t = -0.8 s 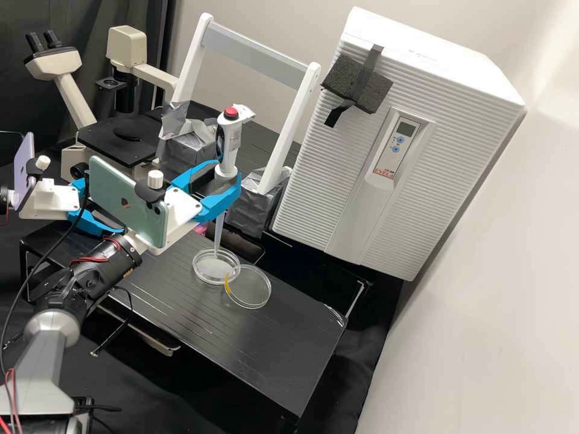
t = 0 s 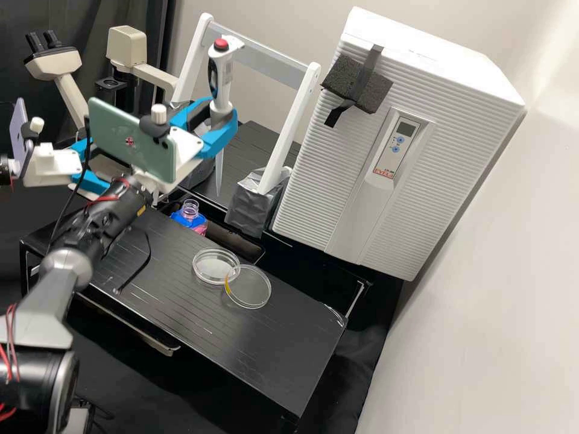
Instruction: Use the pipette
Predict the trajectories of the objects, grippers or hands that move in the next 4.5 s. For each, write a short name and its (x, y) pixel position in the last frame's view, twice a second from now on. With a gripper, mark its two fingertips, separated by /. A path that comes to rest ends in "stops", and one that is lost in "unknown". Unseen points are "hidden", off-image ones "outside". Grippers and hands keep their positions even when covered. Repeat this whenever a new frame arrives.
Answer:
white pipette with red button: (220, 107) (226, 81) (231, 60) (241, 74) (245, 86) (237, 92) (231, 97) stops
robot's left gripper: (121, 188)/(105, 139) (130, 141)/(107, 94) (133, 124)/(116, 84) (135, 133)/(120, 94) (134, 137)/(120, 100) (134, 137)/(120, 100) (134, 137)/(121, 100) (133, 142)/(120, 105) (133, 145)/(119, 108) (133, 149)/(116, 109)
robot's right gripper: (232, 114)/(209, 101) (239, 81)/(217, 72) (245, 60)/(222, 53) (256, 78)/(235, 70) (257, 83)/(236, 75) (245, 93)/(225, 85) (245, 95)/(224, 87) (265, 112)/(203, 86) (262, 116)/(200, 90) (258, 108)/(192, 81)

